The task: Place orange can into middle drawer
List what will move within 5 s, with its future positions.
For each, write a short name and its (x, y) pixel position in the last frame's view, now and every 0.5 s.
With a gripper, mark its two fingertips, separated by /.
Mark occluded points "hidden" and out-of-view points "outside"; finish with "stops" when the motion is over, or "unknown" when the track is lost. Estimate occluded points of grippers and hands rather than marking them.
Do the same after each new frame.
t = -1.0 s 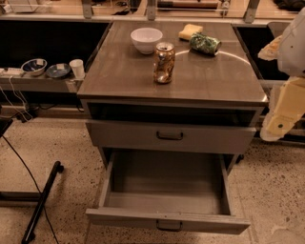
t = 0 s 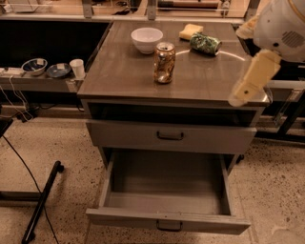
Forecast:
orange can: (164, 63) (164, 63) (164, 63) (164, 63) (164, 63) (162, 63) (156, 65) (166, 63) (189, 72) (201, 104) (204, 120)
robot gripper: (234, 102)/(237, 33) (209, 82)/(221, 23) (185, 62)/(205, 13) (172, 65)/(189, 25) (159, 69)/(173, 36) (149, 70)/(160, 46) (147, 67)/(153, 53) (156, 67)/(162, 49) (181, 79)/(189, 50) (192, 112)/(195, 84) (196, 126)/(198, 102)

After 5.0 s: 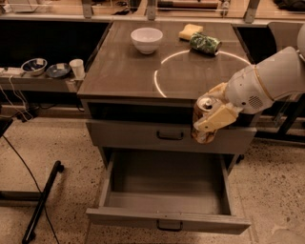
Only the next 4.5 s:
orange can: (204, 120) (202, 144) (201, 153) (200, 159) (191, 171) (180, 181) (172, 185) (168, 189) (166, 193) (165, 195)
robot gripper: (196, 126)/(198, 102) (193, 150)/(197, 128) (192, 161)/(196, 139) (192, 165)/(196, 145) (183, 176)/(188, 158) (173, 187)/(178, 169) (164, 193)/(169, 174) (162, 198)/(164, 178) (161, 201)/(161, 182) (164, 209)/(166, 172)

